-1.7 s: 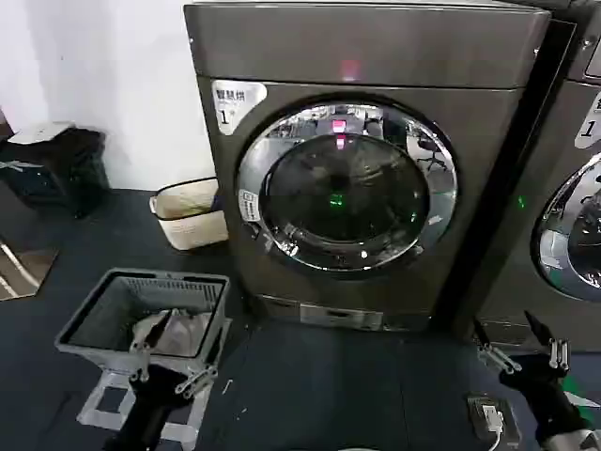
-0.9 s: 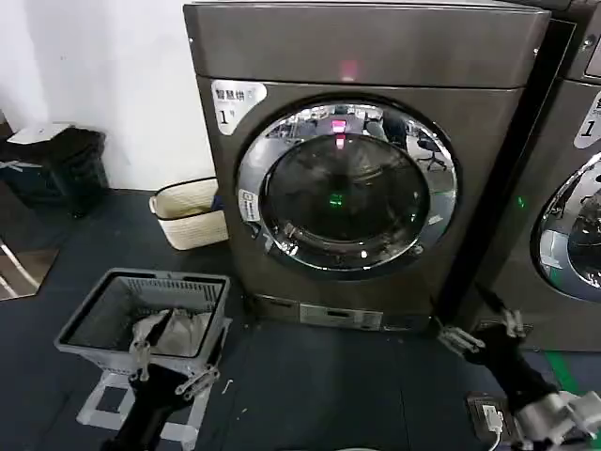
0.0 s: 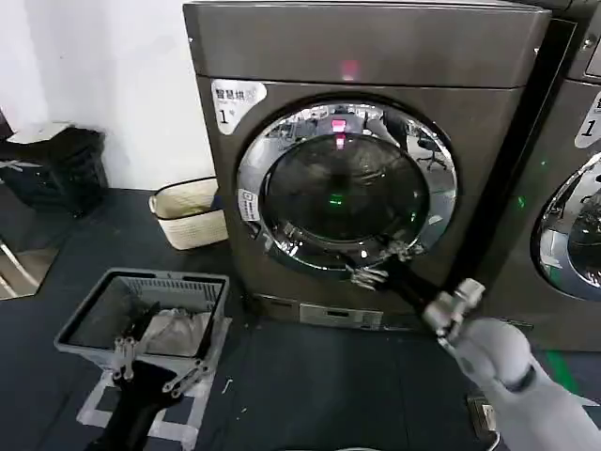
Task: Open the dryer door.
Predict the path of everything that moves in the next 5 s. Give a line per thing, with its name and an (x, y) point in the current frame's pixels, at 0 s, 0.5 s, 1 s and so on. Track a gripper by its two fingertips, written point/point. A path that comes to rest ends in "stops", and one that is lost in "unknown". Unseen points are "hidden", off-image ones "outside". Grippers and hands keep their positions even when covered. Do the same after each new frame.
round chrome and glass dryer door: (347, 188) (347, 188) (347, 188) (347, 188) (347, 188) (347, 188) (344, 194) (342, 205) (352, 228) (362, 250) (368, 258)
left gripper: (158, 303)/(213, 319) (154, 302)/(211, 319) (151, 302)/(209, 318) (150, 301)/(209, 318) (150, 301)/(209, 317) (149, 301)/(209, 317) (149, 300)/(207, 317) (151, 294)/(206, 312) (167, 269)/(214, 289) (182, 244)/(223, 266) (263, 237)/(289, 270)
right gripper: (336, 254)/(377, 236) (308, 243)/(346, 223) (280, 233)/(314, 210) (262, 225)/(297, 205) (251, 221)/(283, 200) (241, 217)/(269, 195) (235, 235)/(262, 205) (239, 265)/(261, 223) (277, 315)/(284, 256) (315, 365)/(306, 288) (382, 344)/(371, 288)

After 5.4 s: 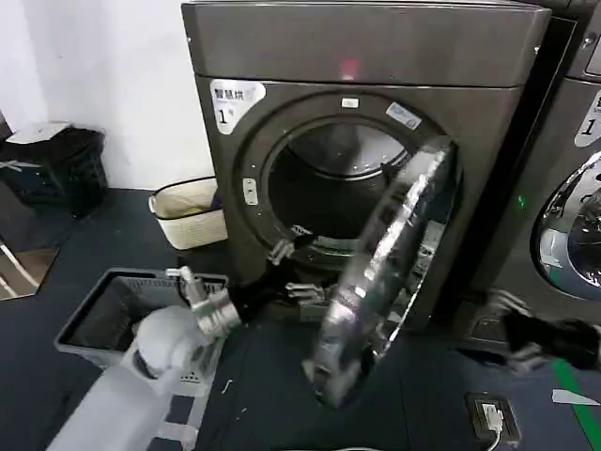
round chrome and glass dryer door: (385, 269) (464, 297) (504, 295) (540, 291) (559, 282) stops
left gripper: (316, 236)/(339, 277) (375, 241)/(408, 288) (432, 248)/(468, 295) (479, 253)/(519, 301) (482, 255)/(520, 297) (464, 248)/(501, 286) (469, 247)/(513, 290) (301, 255)/(335, 290) (239, 283)/(260, 310) (178, 312)/(185, 329) (146, 310)/(144, 327)
right gripper: (454, 350)/(462, 295) (573, 410)/(578, 382) outside outside outside outside outside outside outside outside outside

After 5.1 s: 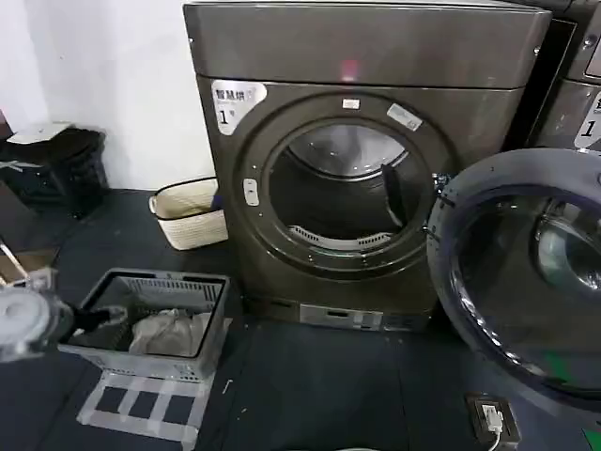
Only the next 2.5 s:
left gripper: (142, 308)/(137, 325) (161, 281)/(138, 304) (179, 286)/(146, 310) (179, 287)/(145, 311) (169, 287)/(135, 313) (162, 288)/(128, 316)

